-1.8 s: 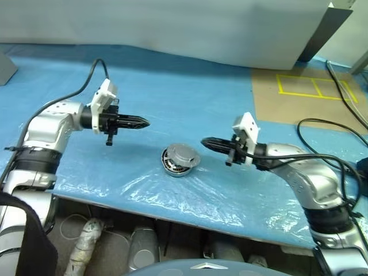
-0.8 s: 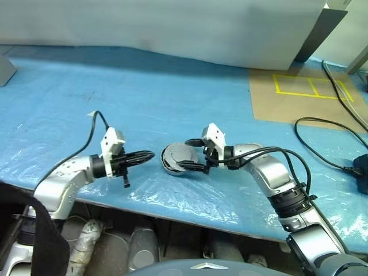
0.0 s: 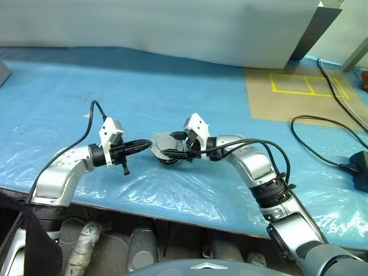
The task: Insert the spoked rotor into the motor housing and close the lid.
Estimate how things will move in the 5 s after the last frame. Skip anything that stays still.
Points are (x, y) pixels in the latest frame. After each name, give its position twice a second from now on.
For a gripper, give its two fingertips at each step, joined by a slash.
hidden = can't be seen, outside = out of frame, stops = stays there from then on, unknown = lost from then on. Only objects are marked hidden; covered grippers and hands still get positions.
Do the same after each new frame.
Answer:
left gripper: (152, 143)/(151, 143) (154, 143)/(152, 143) (155, 143)/(154, 143) (157, 144)/(155, 143) (159, 145)/(157, 144) (161, 145)/(159, 144) (164, 145)/(162, 144) stops
right gripper: (161, 151)/(169, 135) (164, 150)/(172, 134) (165, 149)/(174, 134) (165, 150)/(174, 134) (166, 151)/(176, 135) (167, 152)/(177, 136) (167, 152)/(177, 137) (168, 153)/(177, 137) (163, 154)/(173, 138) (165, 156)/(174, 139) (169, 157)/(176, 138)

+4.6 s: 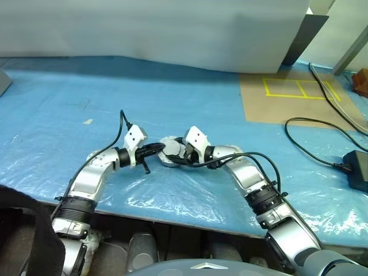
round gray motor lid: (172, 150) (173, 150) (173, 151) (173, 151) (173, 150) (174, 150) (174, 151) (175, 152) (176, 149) (175, 139) (175, 135)
round motor housing with rotor: (172, 154) (173, 154) (173, 155) (173, 155) (173, 154) (174, 154) (174, 154) (175, 154) (176, 151) (175, 140) (175, 136)
left gripper: (166, 146)/(163, 145) (165, 146)/(163, 145) (164, 146)/(162, 145) (164, 146)/(162, 144) (164, 145)/(162, 144) (164, 145)/(162, 144) (162, 150)/(160, 149) (160, 154)/(158, 154) (160, 157)/(158, 157) (169, 148)/(164, 148) (178, 138)/(171, 140)
right gripper: (166, 156)/(174, 139) (170, 157)/(177, 138) (174, 158)/(179, 137) (182, 159)/(186, 146) (184, 157)/(188, 160) (173, 151)/(179, 157) (175, 148)/(180, 155) (177, 146)/(181, 154) (180, 140)/(183, 150) (180, 129)/(183, 140) (180, 125)/(183, 135)

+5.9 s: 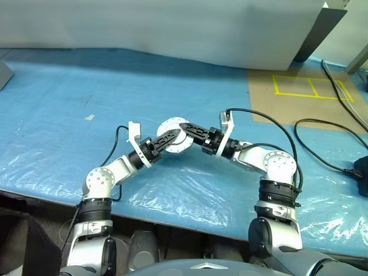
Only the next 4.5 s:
round gray motor lid: (175, 135) (157, 125) (136, 115) (119, 110) (110, 113) (108, 114) (111, 112) (107, 114) stops
round motor housing with rotor: (175, 136) (157, 127) (136, 117) (119, 112) (111, 115) (109, 117) (112, 116) (108, 118) stops
left gripper: (181, 130)/(174, 137) (161, 119)/(157, 127) (138, 108)/(137, 118) (121, 103)/(121, 113) (108, 108)/(111, 117) (113, 102)/(108, 110) (159, 103)/(143, 102) (197, 131)/(184, 116) (197, 133)/(183, 117) (193, 132)/(179, 117)
right gripper: (179, 124)/(183, 135) (178, 122)/(182, 132) (176, 121)/(181, 131) (176, 121)/(181, 130) (177, 122)/(182, 131) (178, 120)/(183, 127) (189, 121)/(197, 122) (201, 125)/(217, 120) (198, 125)/(216, 118) (194, 126)/(211, 119)

